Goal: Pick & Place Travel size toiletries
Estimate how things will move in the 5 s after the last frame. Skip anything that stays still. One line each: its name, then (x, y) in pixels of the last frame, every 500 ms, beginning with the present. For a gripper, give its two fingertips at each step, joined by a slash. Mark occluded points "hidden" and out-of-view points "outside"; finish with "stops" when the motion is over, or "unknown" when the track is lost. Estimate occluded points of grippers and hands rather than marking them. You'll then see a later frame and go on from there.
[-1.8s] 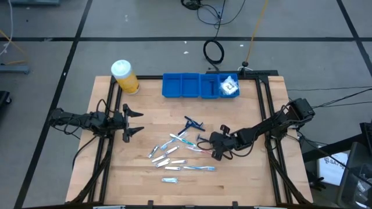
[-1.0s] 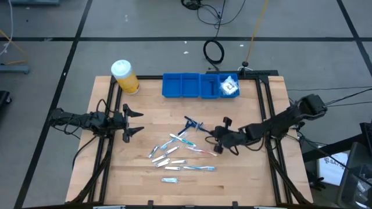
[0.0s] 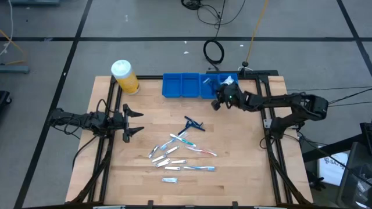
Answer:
dark blue disposable razor: (196, 127) (196, 127) (196, 127) (196, 127) (196, 127) (195, 127) (196, 125) (197, 114) (199, 104) (210, 90) (211, 88)
robot's right gripper: (215, 92)/(215, 91) (214, 86)/(216, 84) (208, 94)/(210, 91) (201, 134)/(202, 128) (200, 134)/(201, 128) (202, 129)/(202, 127) (202, 128)/(202, 127) (202, 126)/(202, 126) (203, 110)/(204, 109) (213, 89)/(214, 89) (215, 88)/(215, 87)

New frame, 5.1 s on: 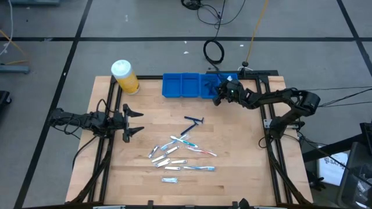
dark blue disposable razor: (195, 120) (195, 120) (195, 120) (195, 120) (195, 120) (195, 120) (195, 120) (195, 121) (202, 116) (206, 102) (210, 89)
robot's right gripper: (215, 88)/(215, 87) (215, 88)/(215, 87) (214, 88)/(216, 87) (204, 102)/(206, 98) (199, 118)/(200, 112) (197, 124)/(198, 118) (198, 123)/(199, 118) (204, 121)/(205, 120) (205, 116)/(205, 116) (204, 107)/(204, 106) (212, 92)/(212, 92)

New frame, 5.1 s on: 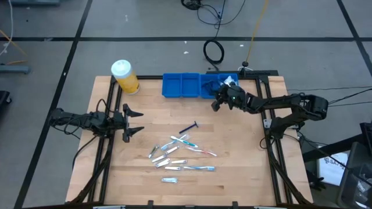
dark blue disposable razor: (189, 128) (189, 128) (189, 128) (189, 128) (189, 128) (189, 127) (189, 127) (189, 127) (192, 122) (197, 114) (202, 106)
robot's right gripper: (212, 92)/(213, 91) (212, 88)/(213, 88) (212, 87)/(214, 85) (210, 89)/(213, 86) (194, 116)/(195, 109) (192, 130)/(190, 123) (193, 129)/(192, 123) (196, 128)/(196, 125) (196, 126)/(196, 125) (197, 122)/(197, 121) (202, 111)/(202, 110)

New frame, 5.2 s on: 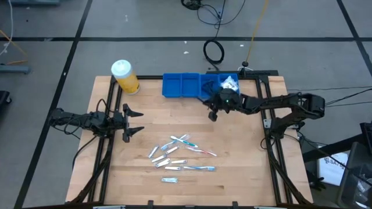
dark blue disposable razor: (204, 102) (210, 89) stops
wrapped red and white toothbrush: (201, 151) (201, 151) (201, 151) (201, 151) (201, 151) (201, 151) (201, 151) (201, 151) (200, 153) (202, 143) (205, 129)
robot's right gripper: (204, 102)/(204, 102) (212, 85)/(212, 85) (210, 85)/(211, 85) (210, 85)/(212, 83) (210, 85)/(212, 83) (205, 92)/(206, 89) (197, 140)/(197, 137) (207, 155)/(207, 147) (208, 160)/(207, 154) (210, 153)/(209, 152) (214, 129)/(214, 128)

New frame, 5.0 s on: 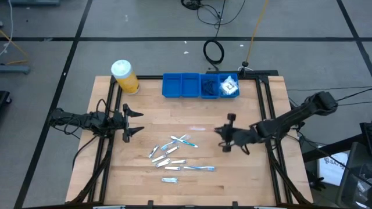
wrapped red and white toothbrush: (205, 129) (213, 105) (216, 94) (213, 93) (204, 95) (205, 95) (197, 89) (190, 84) (184, 80) (184, 82) (183, 86)
robot's left gripper: (144, 115)/(145, 127) (140, 110)/(141, 123) (140, 100)/(143, 111) (171, 90)/(177, 100) (206, 92)/(209, 104) (209, 93)/(211, 98) (200, 77)/(200, 77) (191, 76)/(192, 76) (192, 79)/(192, 79) (191, 79)/(193, 80) (189, 76)/(196, 81)
robot's right gripper: (214, 129)/(214, 128) (218, 108)/(218, 107) (221, 98)/(221, 97) (217, 97)/(217, 96) (210, 99)/(210, 98) (210, 98)/(210, 98) (210, 97)/(211, 94) stops

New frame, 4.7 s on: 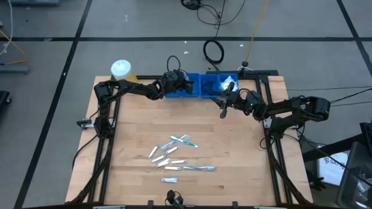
wrapped red and white toothbrush: (184, 83) (183, 88) (182, 92) (181, 92) (181, 92) (183, 88) (190, 81) (194, 81) stops
robot's left gripper: (190, 79)/(194, 81) (188, 74)/(195, 81) (179, 85)/(184, 93) (173, 86)/(177, 93) (174, 89)/(177, 95) (176, 90)/(176, 91) (184, 83)/(185, 84) (193, 84)/(194, 85) (189, 87)/(190, 87) (185, 86)/(191, 89) (190, 88)/(197, 92)

